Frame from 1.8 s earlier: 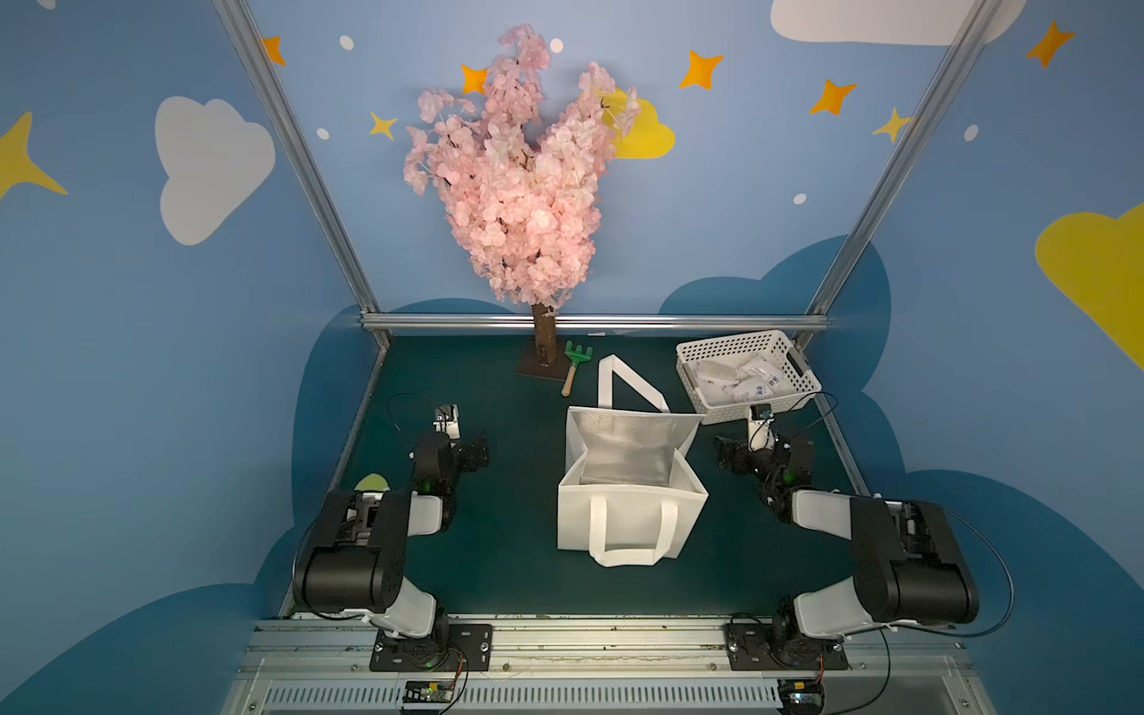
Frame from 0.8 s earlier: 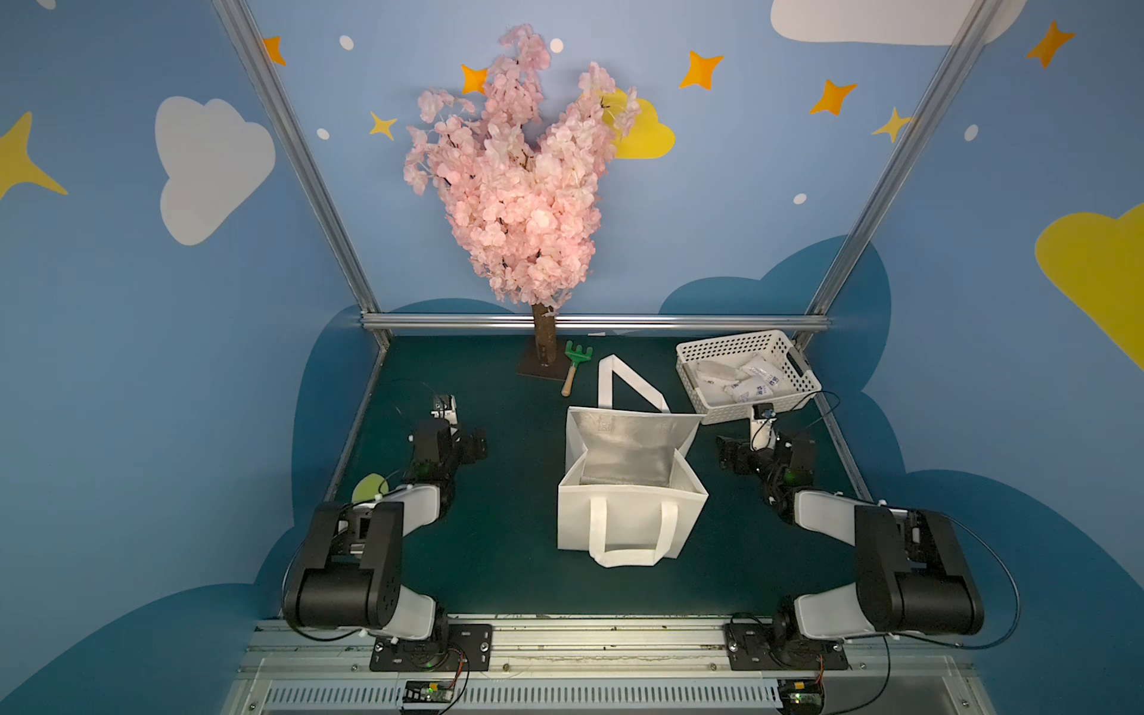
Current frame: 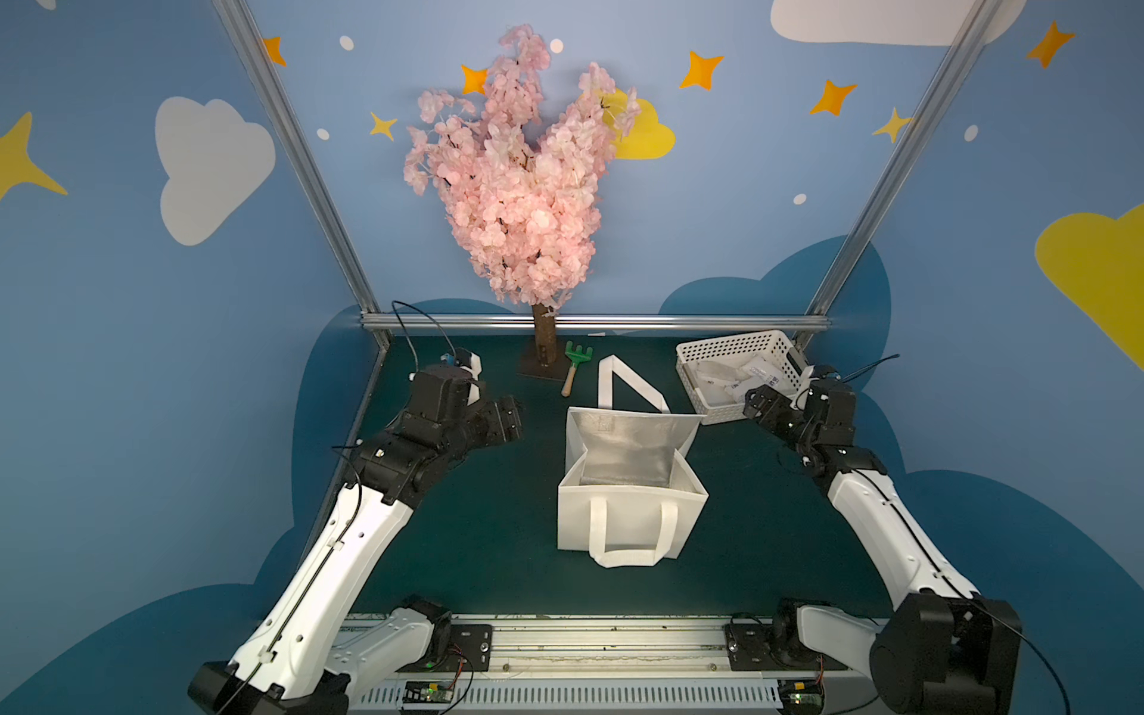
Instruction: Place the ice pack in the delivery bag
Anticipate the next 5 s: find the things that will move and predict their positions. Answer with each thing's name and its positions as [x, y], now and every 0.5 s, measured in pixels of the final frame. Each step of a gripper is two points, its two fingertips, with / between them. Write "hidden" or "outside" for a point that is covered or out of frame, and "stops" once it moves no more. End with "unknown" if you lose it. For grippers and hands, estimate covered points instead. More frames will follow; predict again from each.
white insulated delivery bag: [629, 481] [629, 481] [629, 481] [622, 477] [601, 469] [575, 462] [570, 458] [575, 458] stops
white plastic basket: [745, 375] [745, 375] [745, 375] [745, 375] [745, 375] [745, 375] [740, 382] [708, 414] stops
white ice pack: [763, 375] [763, 375] [763, 375] [763, 375] [763, 375] hidden [758, 386] [736, 423] stops
white ice pack: [717, 375] [717, 375] [717, 375] [717, 375] [717, 375] [717, 375] hidden hidden hidden [677, 411] [677, 411]
white ice pack: [738, 390] [738, 390] [738, 390] [738, 390] [738, 390] [738, 390] hidden [706, 434] stops
left gripper: [515, 404]/[518, 431] [571, 448]/[558, 461] [596, 468]/[576, 471] [583, 462]/[565, 464] [563, 458]/[547, 460] [540, 451]/[527, 454] [535, 444]/[524, 447] [539, 440]/[529, 445] stops
right gripper: [745, 413]/[749, 391] [737, 421]/[742, 400] [734, 426]/[739, 405] [733, 427]/[738, 406] [728, 415]/[733, 393] [721, 385]/[725, 366] [700, 406]/[701, 390] [650, 436]/[652, 423] [675, 425]/[679, 411] [706, 412]/[711, 396] [710, 407]/[713, 391]

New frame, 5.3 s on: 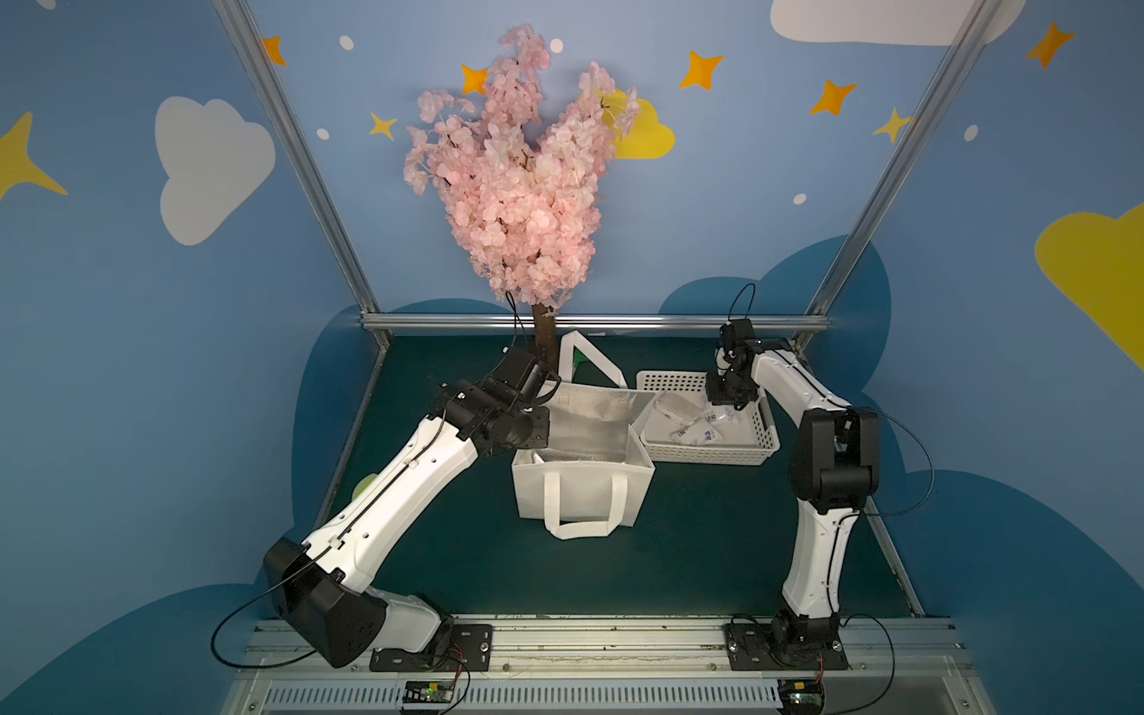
white ice pack: [722, 418] [724, 420] [725, 422] [722, 421] [715, 413] [708, 377] [620, 386] [587, 424] [560, 457] [561, 467] hidden
right gripper: [711, 404]/[713, 388] [708, 407]/[710, 391] [705, 410]/[707, 394] [702, 412]/[704, 397] [699, 409]/[700, 397] [697, 388]/[695, 377] [611, 413]/[611, 404] [591, 446]/[589, 436] [573, 472]/[571, 462] stops

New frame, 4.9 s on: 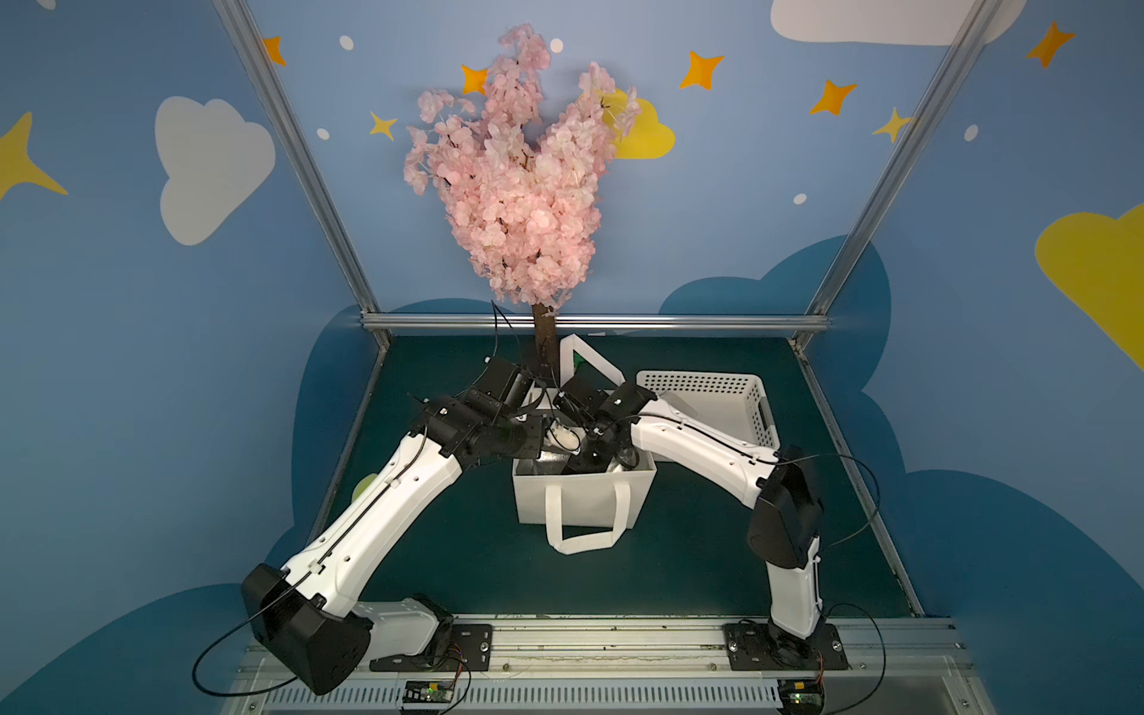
white ice pack: [677, 411] hidden [677, 411] [677, 411] [677, 413] [676, 413] [672, 413] [668, 411] [661, 377] [607, 407] [556, 452]
right gripper: [567, 479]/[560, 463] [622, 440]/[613, 422] [680, 416]/[674, 395] [661, 408]/[657, 388] [661, 416]/[653, 395] [661, 416]/[652, 398] [660, 415]/[652, 400] [659, 417]/[655, 409] [655, 394]/[651, 385] [610, 428]/[607, 418] [570, 468]/[568, 457]

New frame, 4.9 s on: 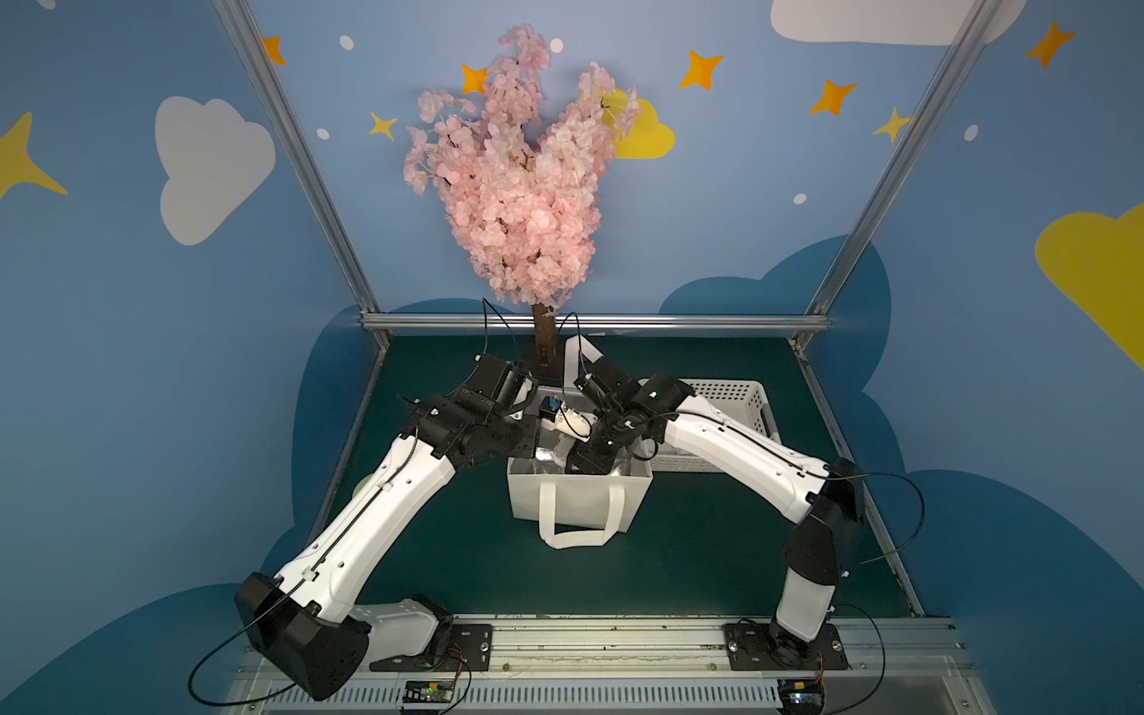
white ice pack: hidden hidden [695, 445] [695, 445] [695, 445] [695, 445] [695, 445] [692, 445] [696, 442] [694, 369] [612, 410]
right gripper: [570, 467]/[568, 456] [568, 475]/[565, 463] [601, 461]/[588, 445] [686, 418]/[670, 395] [693, 430]/[684, 409] [684, 448]/[678, 423] [687, 451]/[670, 437] [690, 451]/[676, 440] [693, 440]/[685, 433] [693, 387]/[688, 376] [616, 431]/[612, 422]

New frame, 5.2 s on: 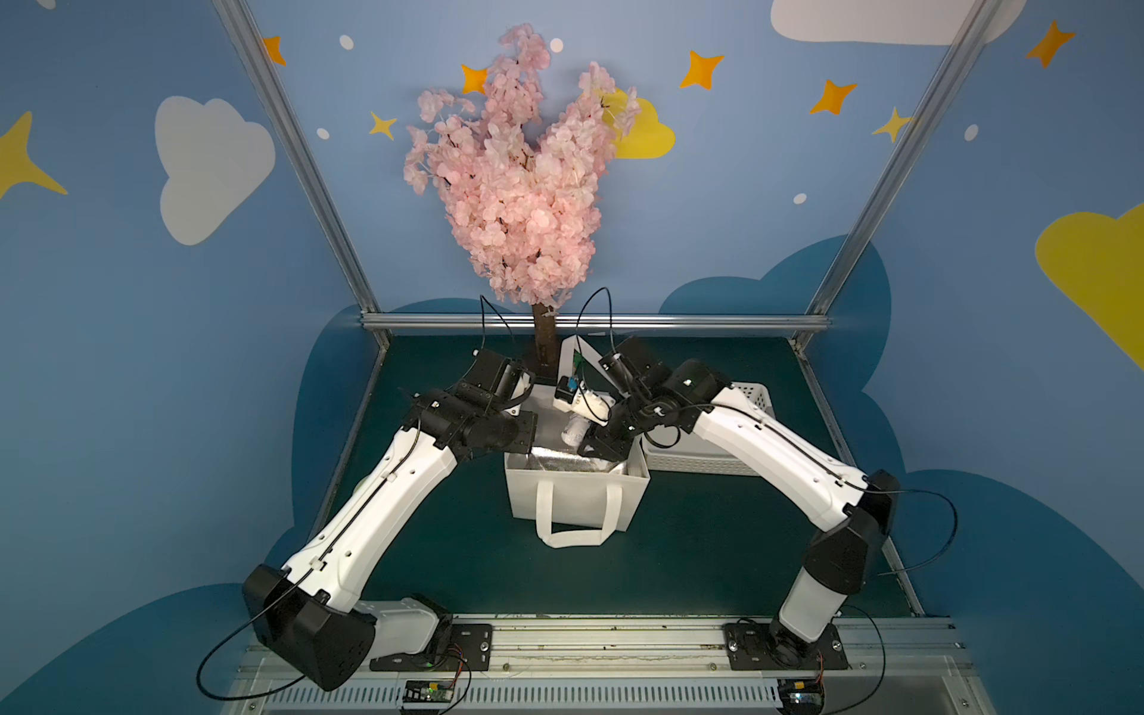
white ice pack: [577, 431] [560, 459] [560, 467] hidden hidden [579, 475] hidden hidden hidden [586, 459] [586, 459]
left gripper: [531, 450]/[520, 454] [529, 452]/[518, 456] [526, 454]/[515, 458] [526, 454]/[515, 458] [521, 453]/[507, 459] [521, 450]/[507, 462] [526, 430]/[517, 459] [530, 414]/[512, 444] [537, 413]/[513, 441] stops
right gripper: [583, 452]/[579, 443] [574, 470]/[572, 461] [570, 475]/[563, 463] [600, 474]/[583, 460] [637, 475]/[620, 454] [635, 453]/[621, 431] [638, 425]/[629, 403] [638, 416]/[627, 396] stops

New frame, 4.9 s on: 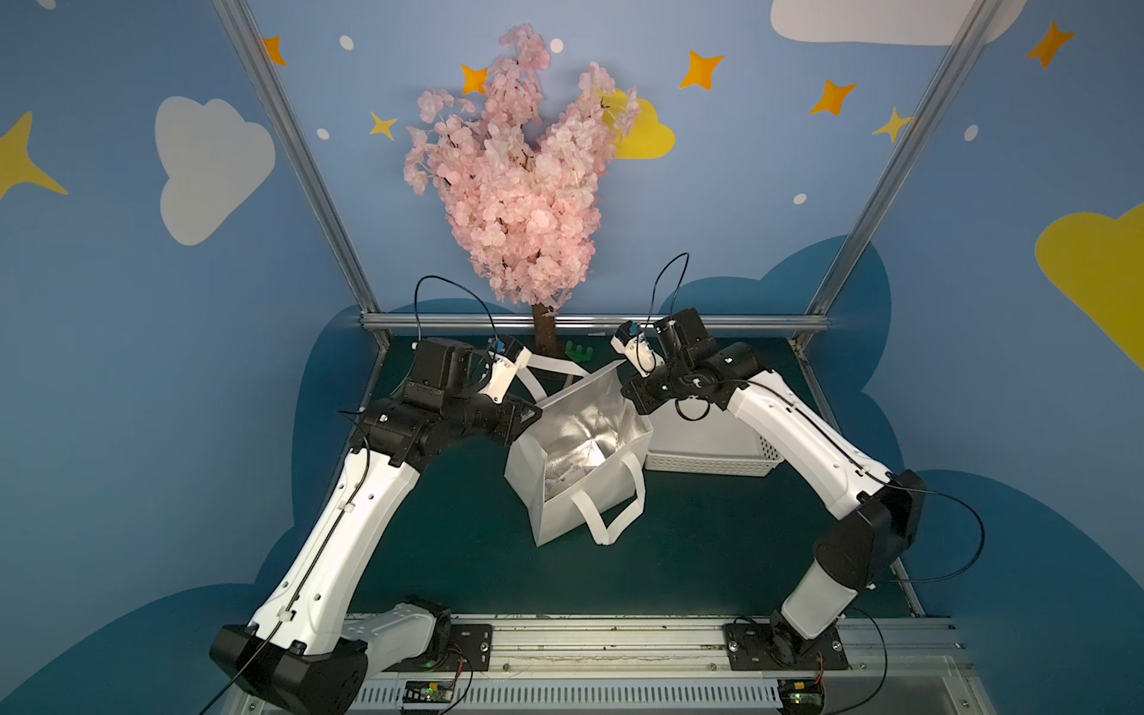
left gripper: [540, 411]/[513, 438] [538, 406]/[513, 434] [536, 401]/[515, 427] [535, 396]/[518, 420] [534, 394]/[520, 415] [531, 393]/[519, 414] [528, 393]/[517, 413] stops
right gripper: [635, 408]/[622, 390] [635, 408]/[622, 390] [624, 410]/[609, 390] [613, 412]/[596, 391] [558, 452]/[545, 433] [534, 462]/[522, 444] stops

